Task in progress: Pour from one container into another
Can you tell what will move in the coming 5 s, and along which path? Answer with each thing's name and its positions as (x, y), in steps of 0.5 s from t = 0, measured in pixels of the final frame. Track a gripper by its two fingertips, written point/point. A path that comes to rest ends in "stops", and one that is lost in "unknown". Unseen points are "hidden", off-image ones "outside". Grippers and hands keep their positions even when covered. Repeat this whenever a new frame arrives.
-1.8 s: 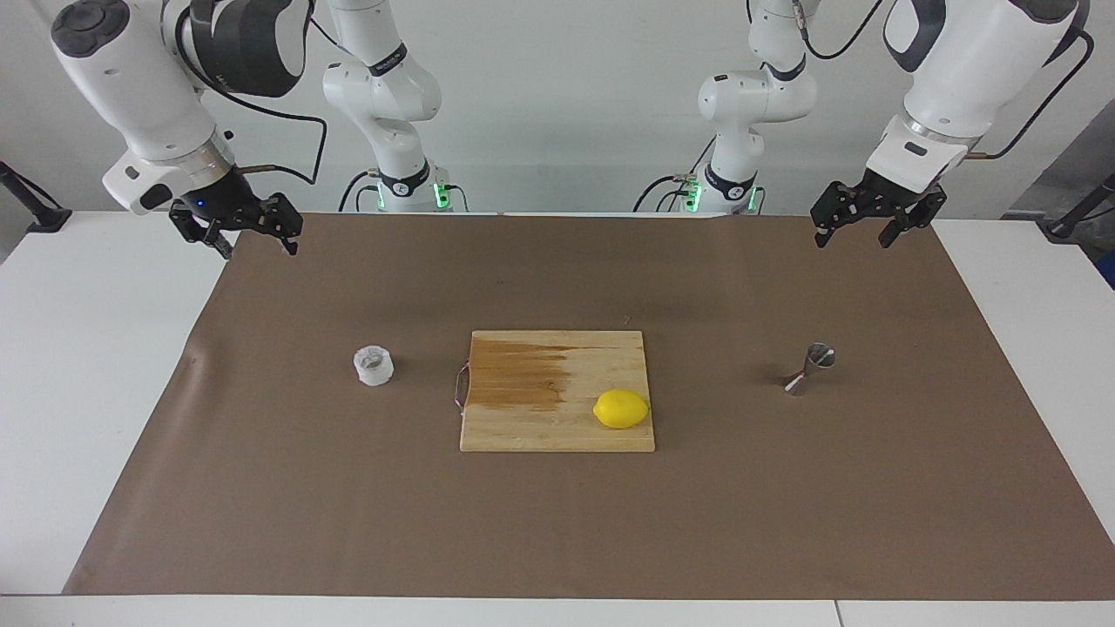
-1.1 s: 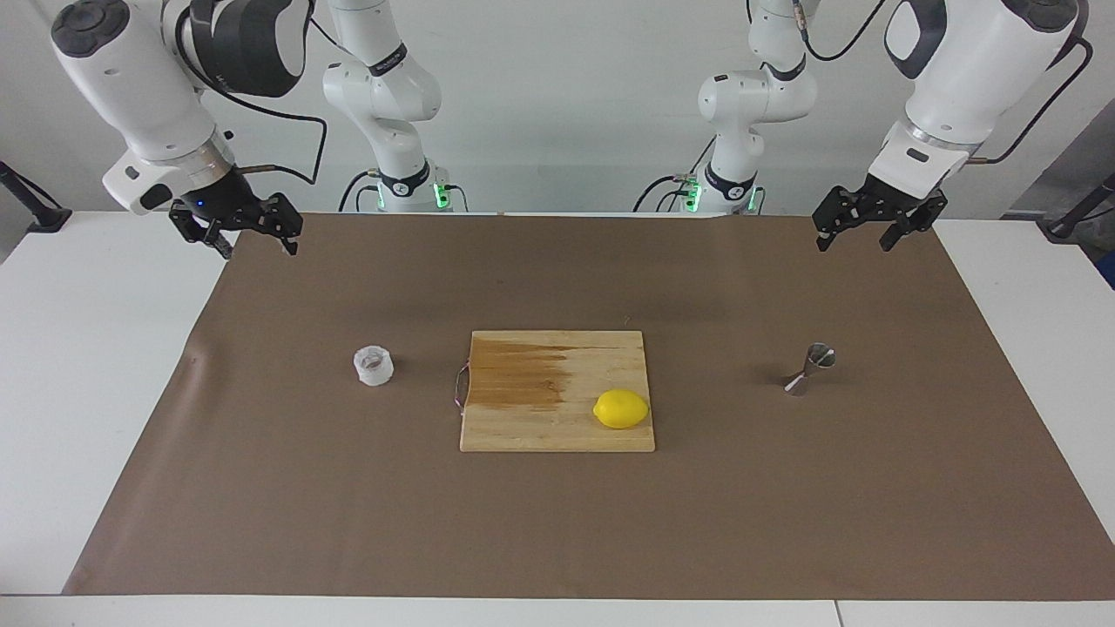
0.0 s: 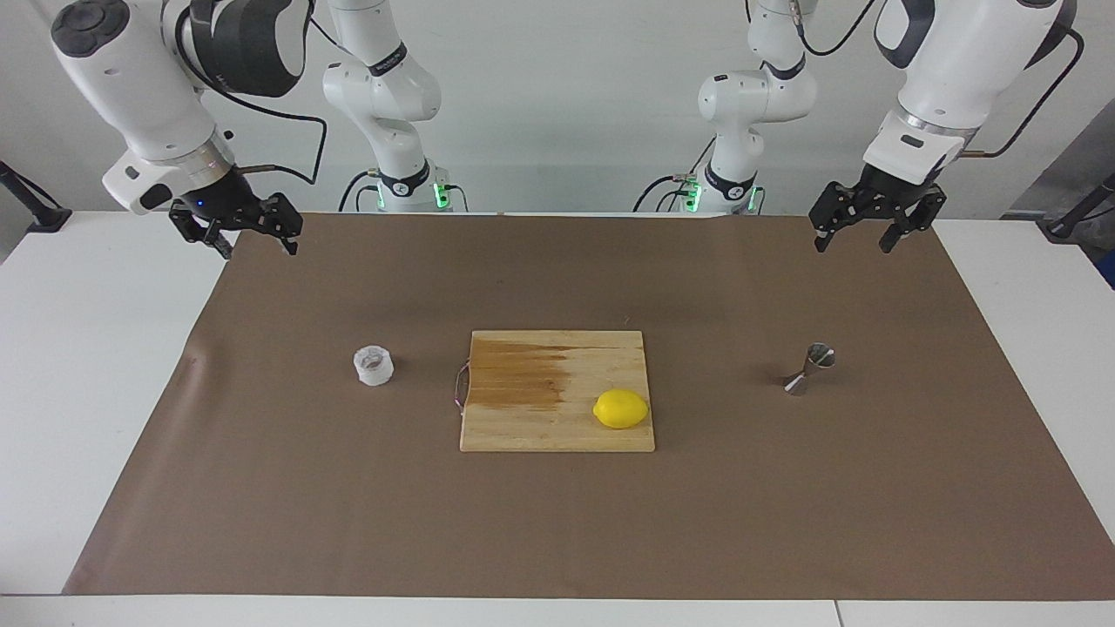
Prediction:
robot's left gripper: (824, 248)/(884, 248) (817, 273)/(866, 274) (801, 287)/(830, 278) (798, 304)/(809, 279) (831, 347)/(828, 309) (839, 363)/(830, 321) (834, 375)/(825, 332) (828, 380)/(820, 337) stops

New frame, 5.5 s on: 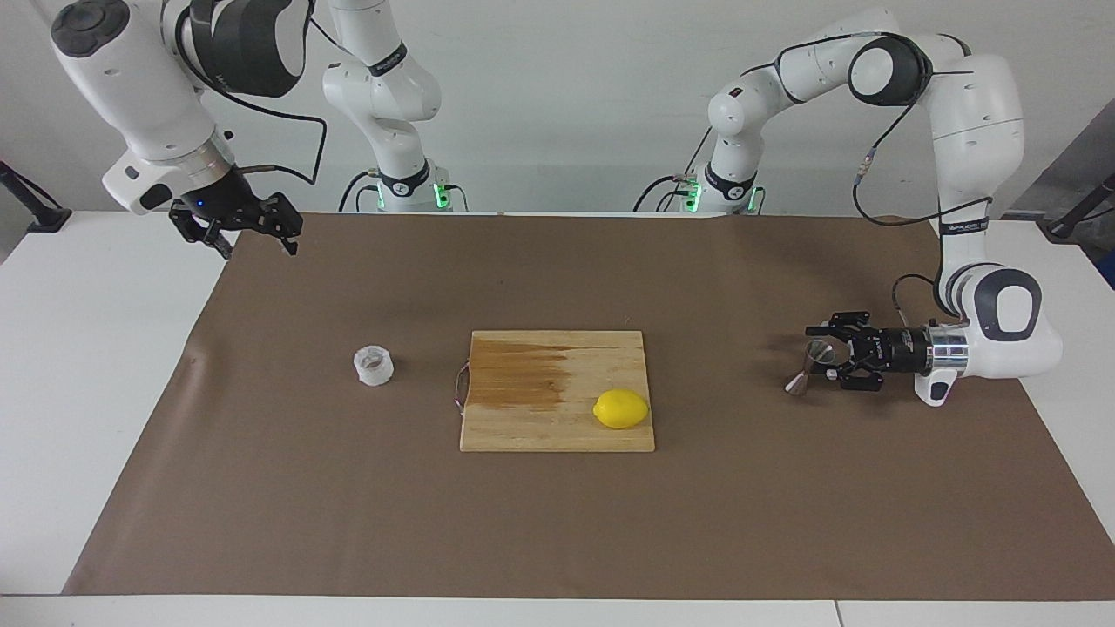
metal jigger: (810, 367) (810, 367) (810, 367) (810, 367) (808, 367) (808, 366) (807, 365) (788, 355) (726, 346) (646, 342) (584, 356)
robot's left gripper: (814, 370)/(809, 334) (813, 370)/(808, 335) (812, 369)/(808, 339) (812, 369)/(808, 343) (811, 369)/(807, 344) (811, 368)/(807, 346) (811, 368)/(807, 346) (796, 357)/(793, 335) (728, 346)/(727, 323) (650, 342)/(651, 319) (579, 361)/(578, 336)

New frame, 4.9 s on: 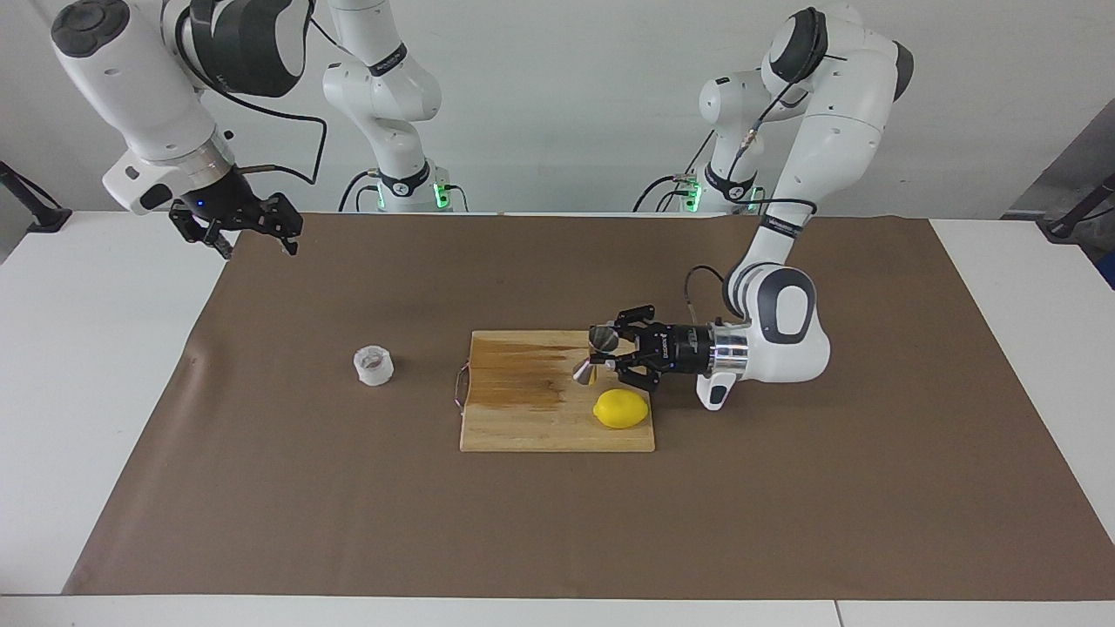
metal jigger: (594, 354) (549, 364) (559, 371) (549, 366) stops
robot's left gripper: (595, 358)/(595, 333) (548, 371)/(543, 346) (557, 378)/(550, 355) (544, 373)/(536, 350) (538, 372)/(531, 350) (544, 379)/(534, 349) (553, 386)/(538, 341) (553, 381)/(537, 336) (565, 375)/(553, 330) (596, 376)/(591, 332) (645, 380)/(652, 346)
robot's right gripper: (231, 254)/(292, 250) (231, 254)/(292, 250) (231, 254)/(292, 250) (231, 254)/(292, 250) (231, 254)/(292, 250) (231, 254)/(292, 250) (231, 254)/(292, 250) (231, 254)/(292, 250) (231, 254)/(292, 250) (218, 245)/(278, 243) (207, 260)/(270, 240)

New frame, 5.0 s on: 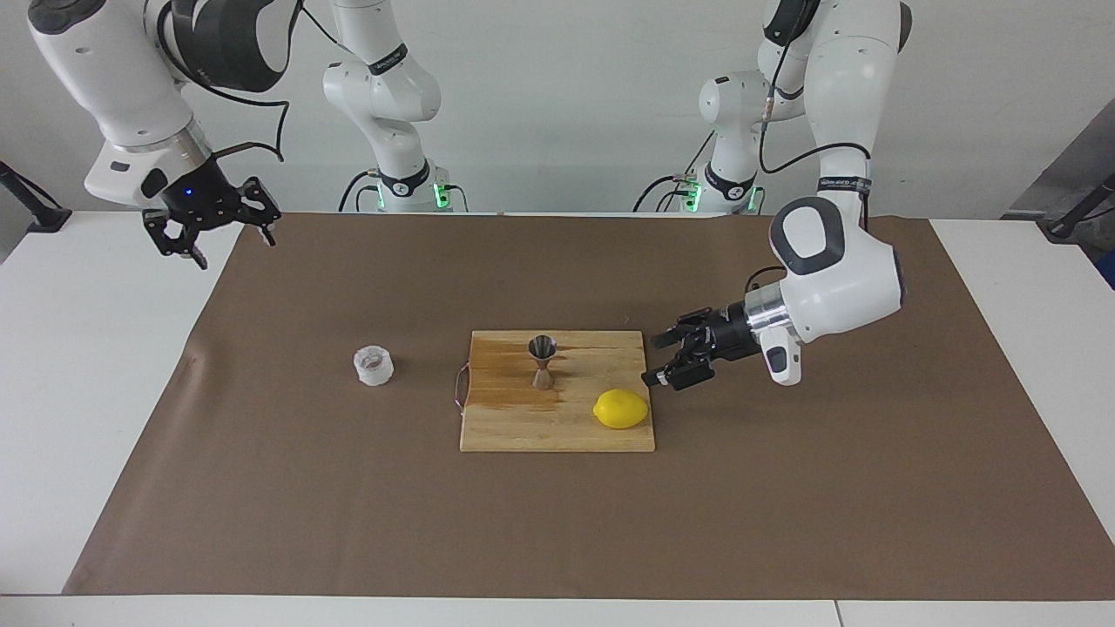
small clear glass cup: (373, 366) (373, 366) (373, 366) (373, 366) (373, 366) (373, 366) (373, 366) (373, 366) (374, 367) (410, 354) (464, 340)
robot's left gripper: (647, 379)/(655, 346) (685, 366)/(707, 343) (703, 355)/(742, 348) (738, 350)/(790, 351) (794, 304)/(850, 303) (825, 287)/(884, 289) (827, 277)/(884, 278) (846, 253)/(907, 251) (843, 253)/(905, 253) (844, 259)/(906, 259) (845, 262)/(907, 261)
robot's right gripper: (206, 263)/(269, 242) (221, 313)/(264, 275) (281, 364)/(306, 320) (330, 374)/(349, 330) (359, 385)/(373, 343) (379, 387)/(391, 345) (379, 388)/(390, 349) (382, 386)/(389, 361) (382, 387)/(389, 364) (415, 375)/(425, 350) (472, 361)/(482, 336)

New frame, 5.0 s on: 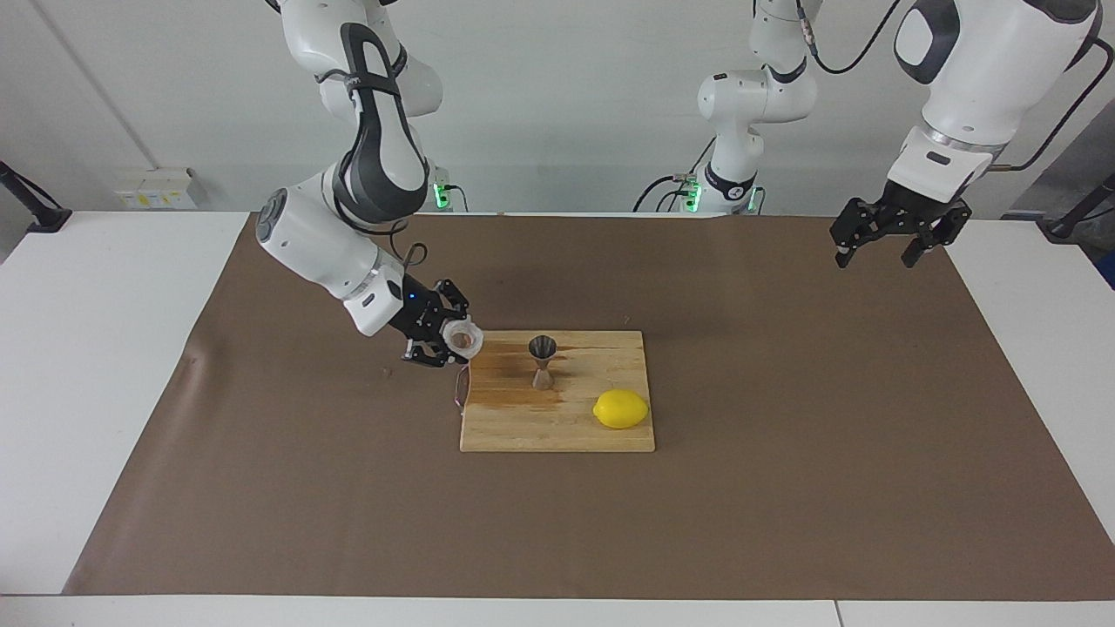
small clear glass cup: (462, 340) (491, 341) (505, 340) (510, 340) (516, 338) (517, 337) (520, 336) (527, 333) (525, 334) (525, 331) (512, 331)
robot's right gripper: (468, 361)/(478, 336) (490, 364)/(501, 340) (504, 362)/(515, 339) (496, 364)/(505, 343) (507, 360)/(516, 340) (504, 361)/(513, 341) (503, 362)/(511, 342) (515, 357)/(522, 338) (513, 359)/(520, 339) (515, 357)/(523, 338) (520, 350)/(527, 329)

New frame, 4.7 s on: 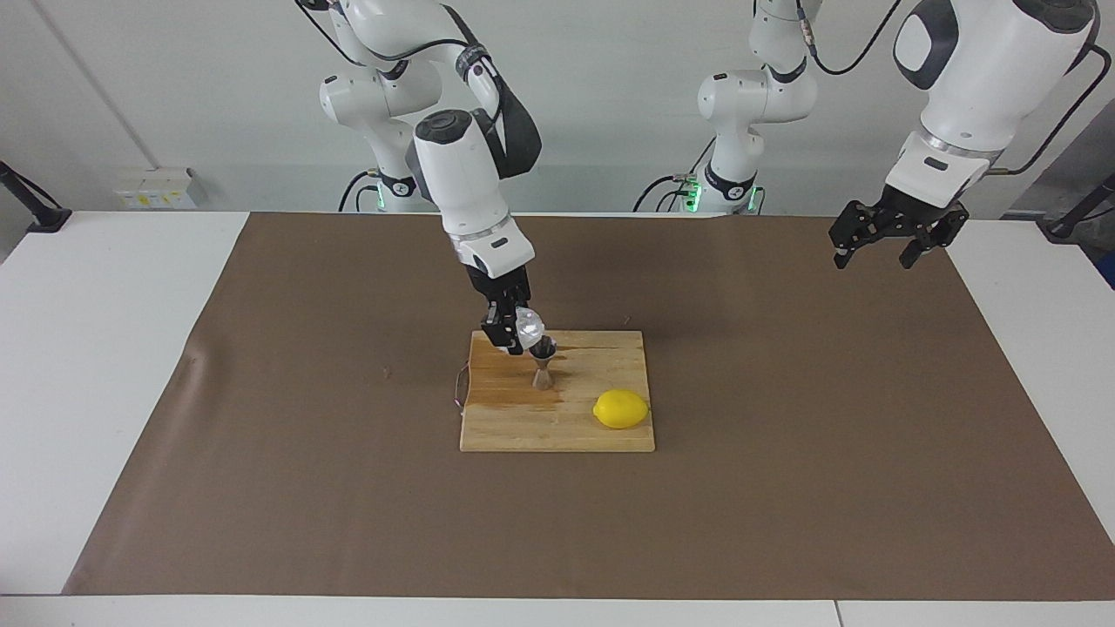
small clear glass cup: (526, 327) (499, 334) (449, 341) (388, 346) (372, 353) (378, 361) stops
robot's right gripper: (517, 354)/(525, 333) (516, 353)/(523, 331) (453, 364)/(462, 340) (387, 368)/(395, 346) (374, 369)/(381, 348) (386, 380)/(393, 360) (370, 388)/(384, 350) (351, 373)/(371, 333) (356, 368)/(382, 327) (347, 355)/(386, 320) (341, 326)/(392, 312)

